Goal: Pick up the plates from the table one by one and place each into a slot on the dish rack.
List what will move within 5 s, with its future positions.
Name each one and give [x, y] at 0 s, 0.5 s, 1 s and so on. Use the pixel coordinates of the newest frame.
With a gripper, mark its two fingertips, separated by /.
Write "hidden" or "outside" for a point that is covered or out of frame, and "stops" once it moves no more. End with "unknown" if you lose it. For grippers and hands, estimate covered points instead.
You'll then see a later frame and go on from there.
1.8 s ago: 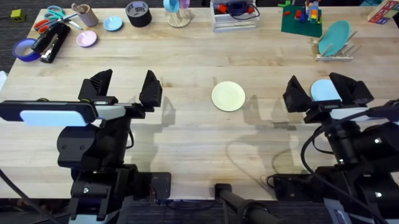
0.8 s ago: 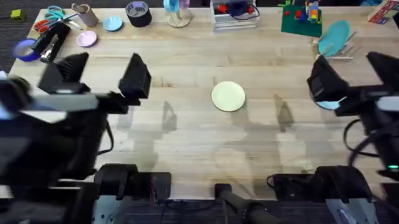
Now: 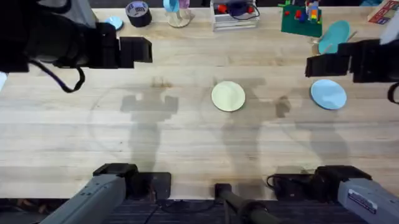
robot's left gripper: [100, 55]/[140, 55] [125, 58]/[128, 58] [159, 53]/[159, 53] [183, 47]/[183, 47] [213, 67]/[213, 67] [219, 76]/[219, 76] [218, 88]/[218, 88] [217, 93]/[217, 93] [219, 96]/[219, 96] stops
robot's right gripper: [312, 70]/[352, 69] [308, 73]/[347, 71] [308, 73]/[347, 71] [308, 73]/[347, 71] [308, 73]/[347, 71] [308, 73]/[347, 71] [308, 72]/[347, 71] [308, 72]/[347, 71] [308, 72]/[347, 71] [301, 72]/[337, 72] [267, 71]/[291, 76]

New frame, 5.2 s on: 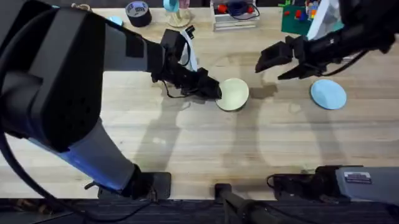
cream plate: [232, 95] [232, 95] [232, 95] [231, 93] [242, 87] [253, 80] [276, 68] [308, 54] [339, 39] [383, 20] [395, 7]
robot's left gripper: [220, 95]/[220, 95] [220, 95]/[220, 95] [220, 95]/[220, 95] [219, 95]/[219, 95] [219, 95]/[219, 95] [210, 82]/[210, 82] [189, 58]/[189, 58] [173, 47]/[189, 49] [165, 46]/[197, 51] stops
robot's right gripper: [259, 70]/[279, 77] [243, 79]/[260, 87] [230, 85]/[246, 91] [234, 92]/[234, 92] [234, 92]/[234, 92] [249, 83]/[249, 83] [286, 69]/[286, 69] [323, 50]/[323, 50] [346, 38]/[346, 38] outside outside

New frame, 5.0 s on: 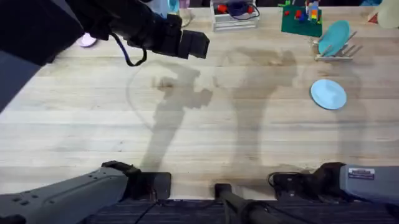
cream plate: [395, 7] [398, 2] [392, 6] [386, 9] [378, 13] [370, 18] [362, 24] [354, 30] [347, 37] [343, 38] [342, 38]
robot's right gripper: outside outside outside outside [392, 7]/[392, 7] [378, 16]/[378, 16] [370, 20]/[370, 20] [362, 26]/[362, 26] [355, 33]/[355, 33] [351, 33]/[359, 33] [366, 22]/[377, 23]

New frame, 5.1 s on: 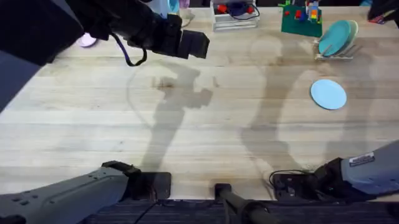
robot's left gripper: [164, 46]/[197, 51] [164, 46]/[197, 51] [166, 40]/[198, 45] [171, 37]/[203, 42] [196, 22]/[229, 30] [248, 33]/[275, 39] [300, 54]/[300, 54] [321, 65]/[321, 65] [349, 72]/[349, 72] [348, 84]/[348, 84] [345, 86]/[345, 86]
robot's right gripper: [374, 17]/[386, 17] outside outside outside stops

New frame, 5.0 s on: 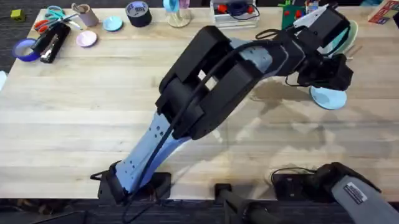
robot's left gripper: [345, 86]/[345, 86] [339, 87]/[339, 87] [332, 86]/[332, 86] [332, 85]/[332, 85] [322, 91]/[322, 91] stops
robot's right gripper: outside outside outside outside outside outside outside outside [392, 71]/outside [363, 77]/[371, 97] [352, 78]/[355, 94]

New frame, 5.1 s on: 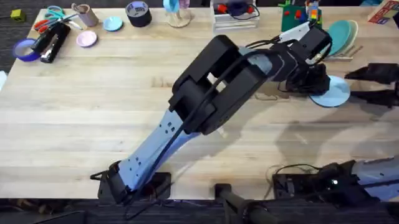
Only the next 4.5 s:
light blue plate: [330, 91] [330, 91] [330, 91] [330, 91] [337, 85] [346, 77] [354, 69] [365, 66] [377, 63] [390, 55]
robot's left gripper: [321, 91]/[321, 91] [321, 91]/[321, 91] [321, 91]/[321, 91] [321, 91]/[321, 91] [319, 90]/[319, 90] [304, 77]/[304, 77] [301, 64]/[301, 64] [289, 51]/[289, 51] [259, 40]/[259, 40] [222, 23]/[223, 23]
robot's right gripper: [348, 77]/[352, 92] [339, 78]/[342, 84] [340, 86]/[341, 87] [341, 86]/[341, 87] [347, 87]/[347, 87] [381, 65]/[381, 65] [374, 61]/[374, 61] [375, 61]/[375, 62] [397, 54]/[397, 54] outside

